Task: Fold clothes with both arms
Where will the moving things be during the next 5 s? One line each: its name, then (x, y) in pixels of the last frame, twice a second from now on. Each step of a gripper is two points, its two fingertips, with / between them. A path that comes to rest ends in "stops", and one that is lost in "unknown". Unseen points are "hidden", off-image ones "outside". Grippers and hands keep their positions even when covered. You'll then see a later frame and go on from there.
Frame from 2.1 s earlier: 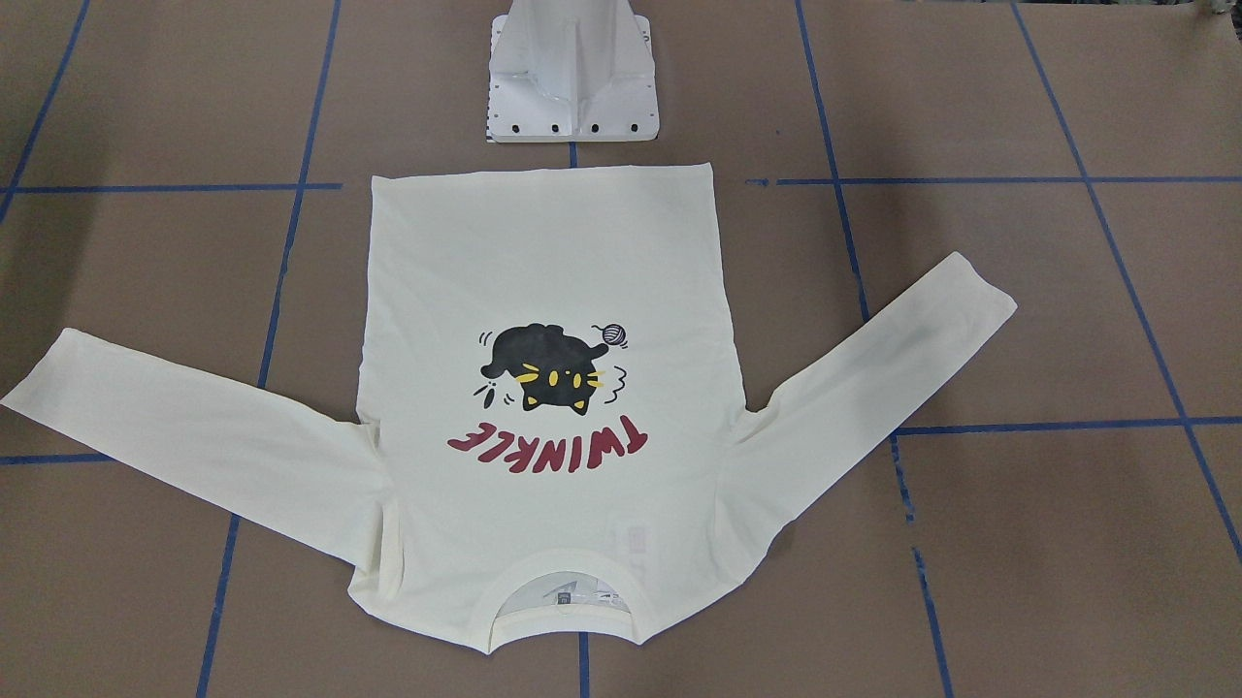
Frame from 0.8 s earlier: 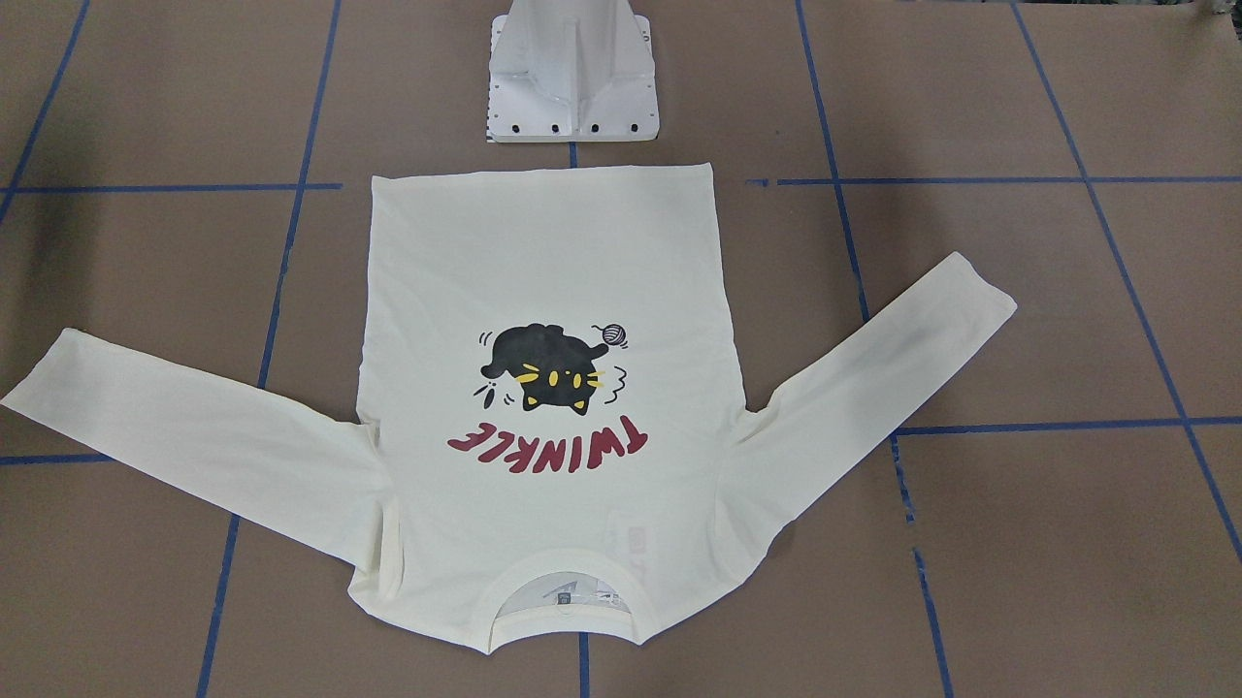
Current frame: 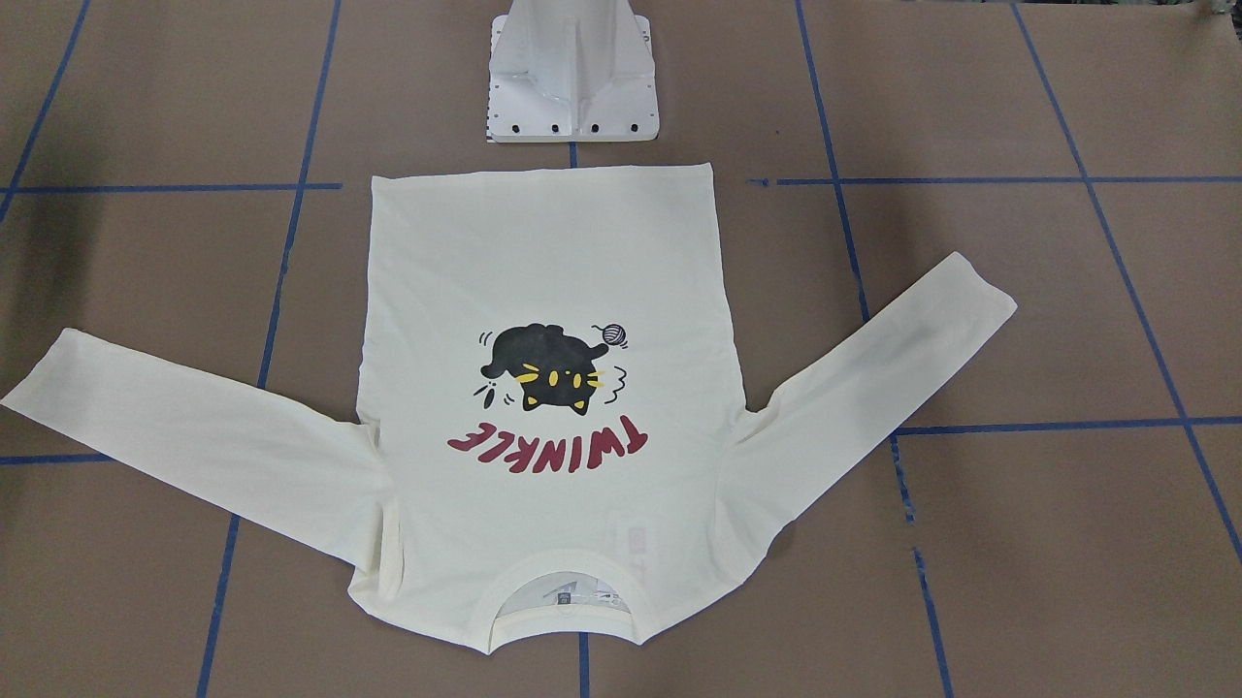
cream long-sleeve shirt: (543, 407) (543, 407) (543, 407) (543, 407) (543, 407) (543, 407) (544, 407) (548, 407) (563, 408) (579, 409) (590, 409)
robot's right gripper: outside (23, 385)/outside (28, 400)/outside (42, 395)/outside (44, 396)/outside (34, 401)/(12, 404) (33, 405)/(32, 406) (46, 401)/(45, 402) (104, 421)/(103, 421) (340, 468)/(338, 468) (595, 474)/(594, 474)

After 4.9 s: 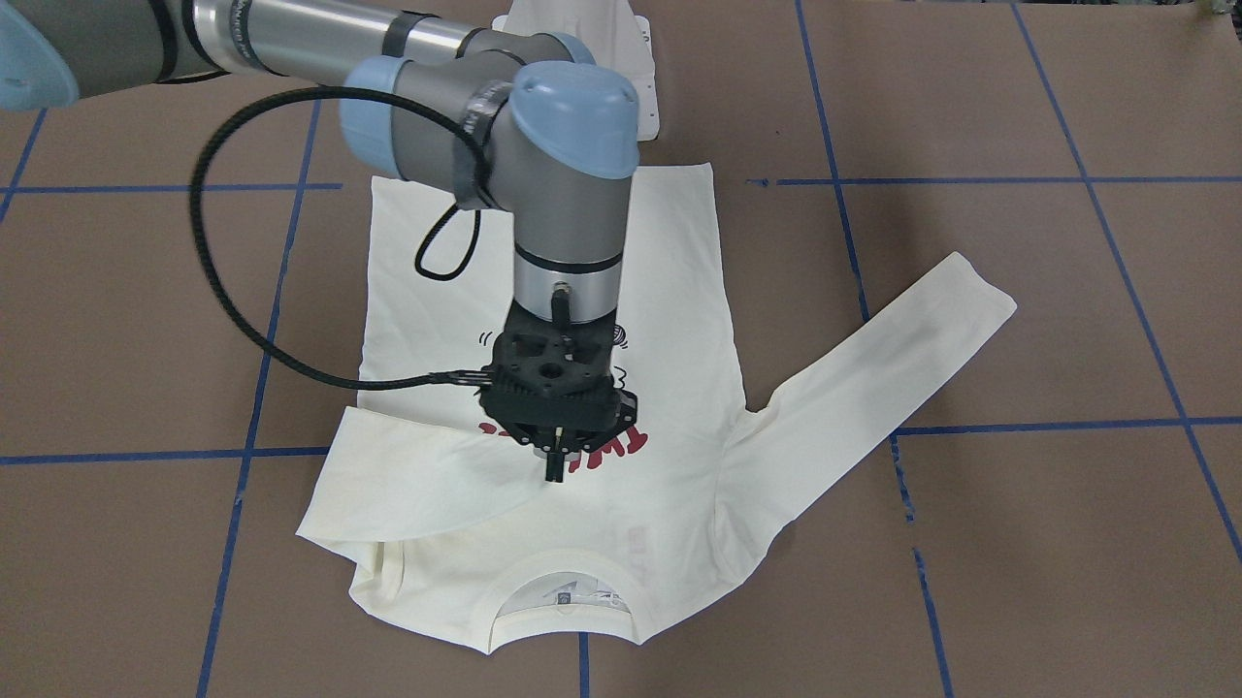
robot's left gripper: outside outside outside outside outside (1224, 316)/(1145, 283) (1112, 303)/(1044, 271) (1005, 284)/(946, 257) (984, 276)/(937, 255) (980, 276)/(937, 257) (970, 276)/(955, 270)
robot's right gripper: (541, 476)/(539, 476) (699, 447)/(698, 446) (742, 429)/(731, 428) (769, 429)/(692, 420) (630, 451)/(536, 448) (387, 424)/(288, 443) (180, 388)/(80, 418) (118, 366)/(18, 393) stops

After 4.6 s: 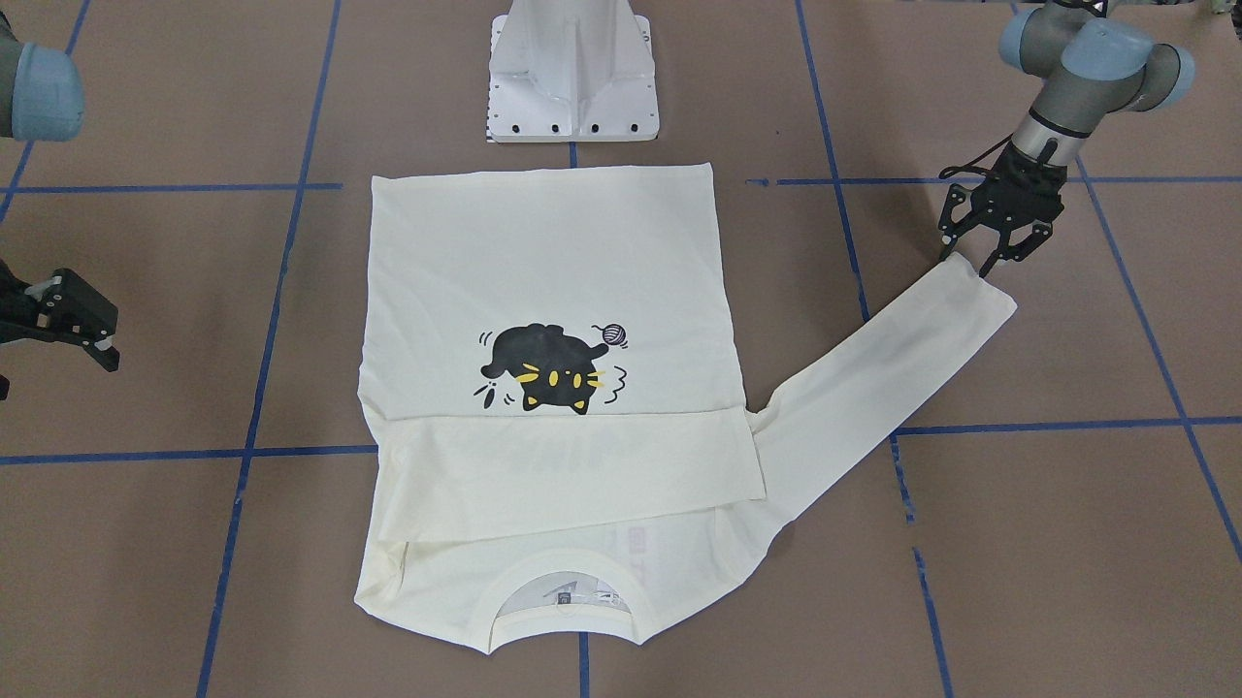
cream long-sleeve shirt: (596, 405) (592, 407) (589, 408) (583, 409) (569, 409) (562, 410) stops
robot's left gripper: (980, 276)/(939, 258) (966, 275)/(960, 272) (961, 288)/(959, 287) (940, 361)/(939, 360) (841, 416)/(839, 416) (674, 457)/(672, 456) (541, 434)/(539, 434) (474, 434)/(473, 433) (447, 423)/(417, 409) (462, 413)/(387, 378) (582, 376)/(508, 345)
robot's right gripper: (116, 366)/(15, 392) (117, 366)/(16, 392) (105, 365)/(5, 390) (43, 358)/outside outside outside outside outside outside outside (87, 347)/outside

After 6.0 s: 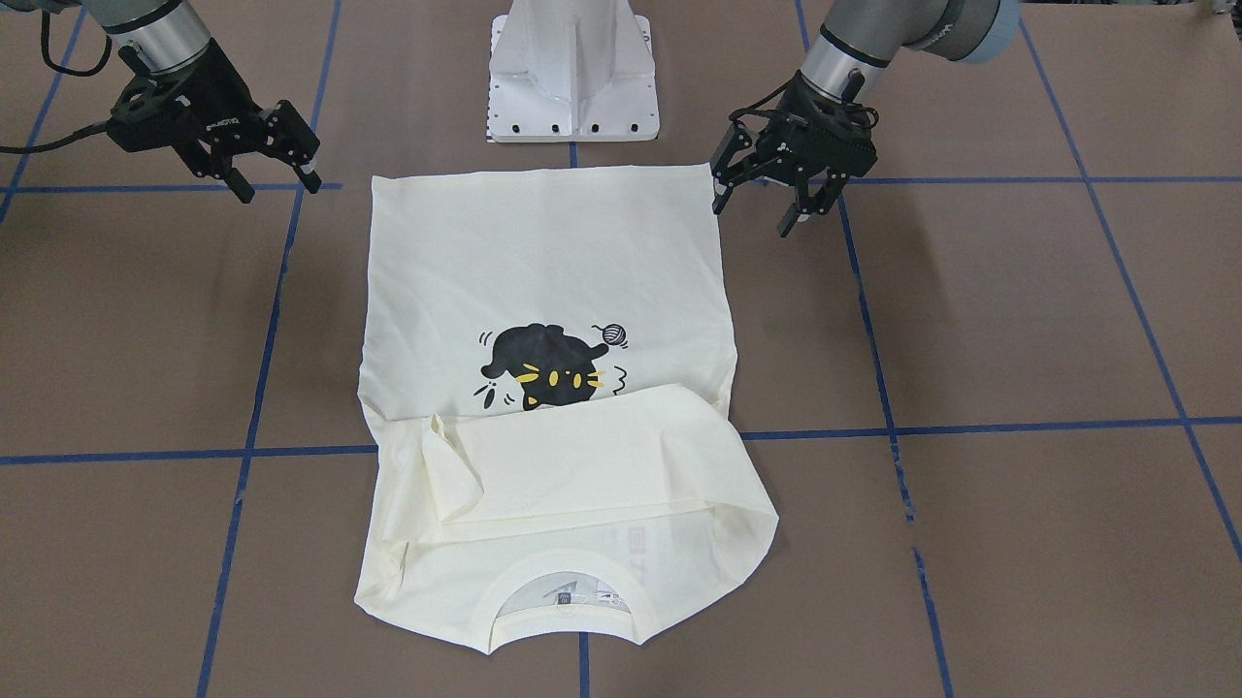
robot's left gripper: (780, 237)/(716, 214) (745, 193)/(718, 190) (740, 174)/(715, 173) (717, 156)/(694, 155) (706, 155)/(685, 155) (711, 165)/(691, 166) (713, 174)/(697, 175) (707, 175)/(692, 176) (699, 176)/(696, 176) stops
robot's right gripper: (317, 192)/(255, 201) (355, 161)/(303, 164) (367, 156)/(312, 159) (368, 156)/(314, 159) (368, 157)/(313, 161) (367, 158)/(312, 162) (367, 158)/(312, 162) (367, 159)/(312, 163) (368, 158)/(312, 162) (370, 158)/(315, 162) (380, 160)/(332, 161)

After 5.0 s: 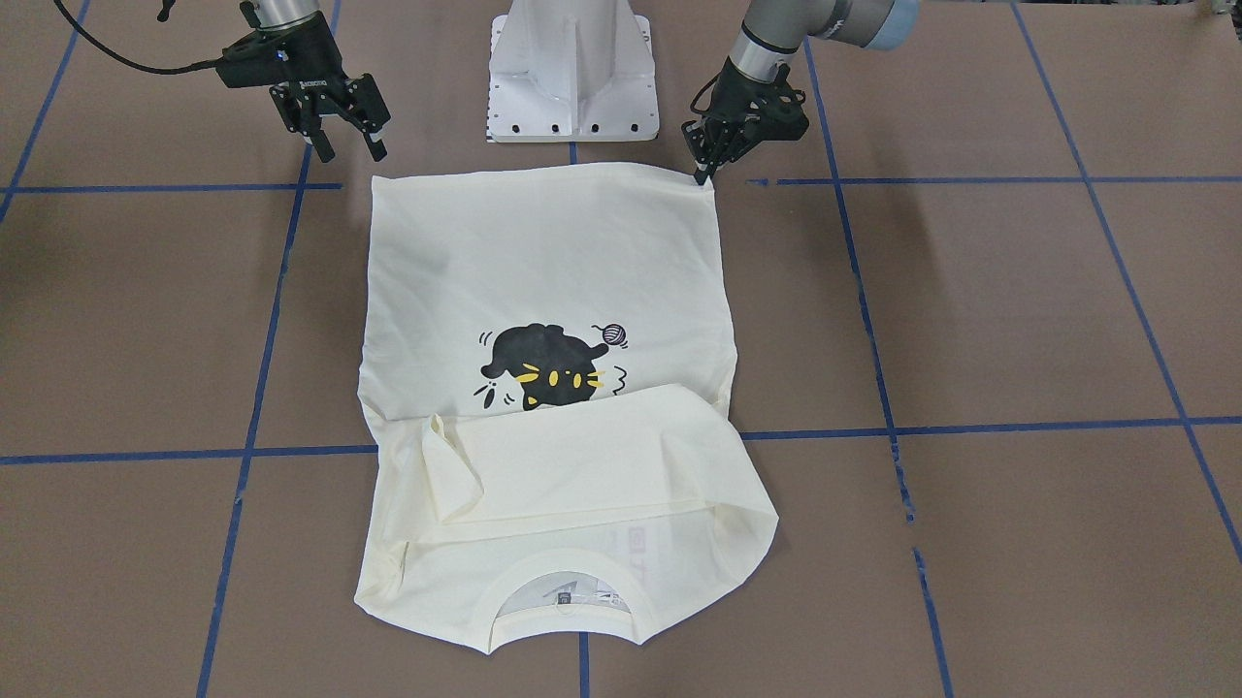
cream long-sleeve shirt: (557, 411) (557, 411) (557, 411) (557, 411) (557, 411) (557, 411) (557, 411) (557, 407) (557, 400) (563, 393) (570, 386)
robot's left gripper: (700, 184)/(699, 184) (699, 187)/(698, 187) (699, 186)/(698, 186) (700, 188)/(699, 188) (701, 188)/(699, 188) (700, 187)/(699, 187) (700, 186)/(699, 186) (700, 185)/(699, 185) (704, 127)/(702, 127) (722, 46)/(720, 45) (748, 154)/(746, 154)
robot's right gripper: (380, 160)/(332, 161) (395, 182)/(359, 181) (394, 184)/(363, 183) (396, 180)/(366, 179) (395, 180)/(365, 179) (392, 183)/(367, 181) (387, 182)/(381, 182) (386, 181)/(383, 181) (388, 133)/(386, 133) (359, 72)/(357, 72) (390, 158)/(388, 158)

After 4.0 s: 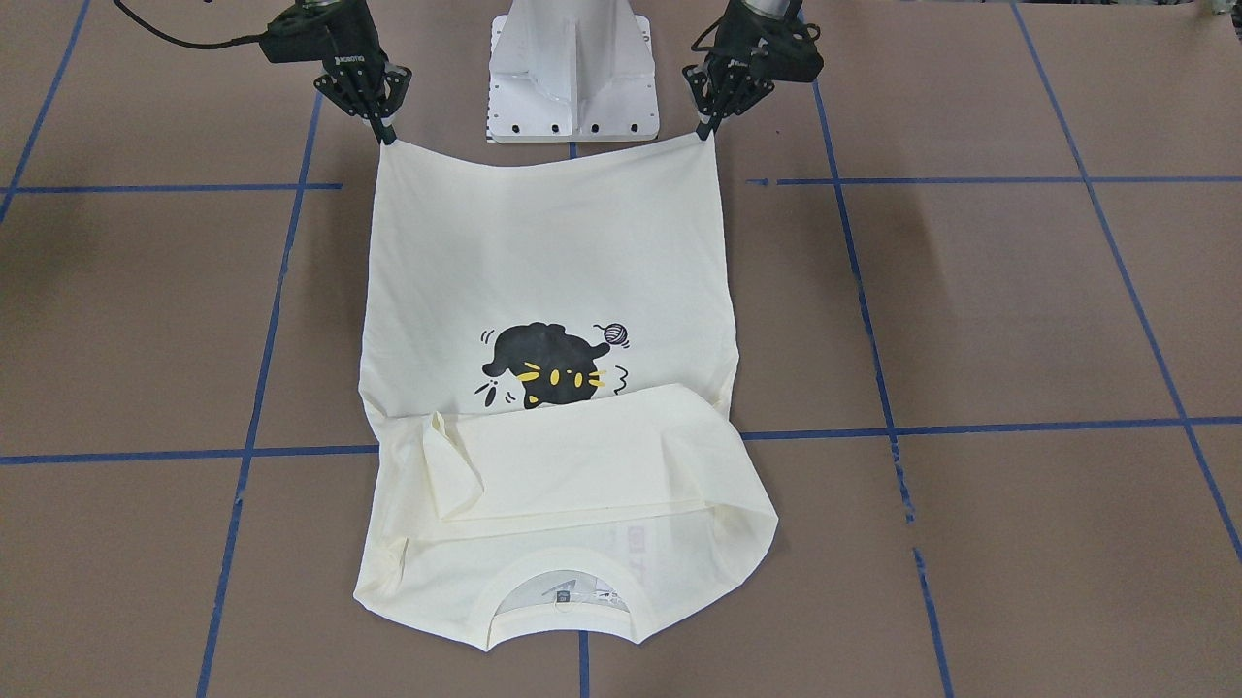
cream long-sleeve shirt: (557, 399) (564, 392) (571, 385) (576, 391) (578, 408) (579, 415) stops
robot's left gripper: (704, 118)/(703, 118) (722, 47)/(721, 47) (753, 164)/(751, 164) (794, 284)/(792, 283) (787, 400)/(785, 401) (796, 452)/(794, 452) (794, 474)/(784, 475) (820, 416)/(768, 409) (817, 311)/(753, 299) (772, 306)/(738, 303) (759, 313)/(728, 310)
robot's right gripper: (386, 127)/(384, 127) (358, 72)/(356, 72) (390, 168)/(388, 168) (370, 319)/(367, 318) (368, 438)/(366, 437) (378, 485)/(376, 484) (378, 486)/(375, 485) (412, 472)/(354, 460) (421, 440)/(342, 431) stops

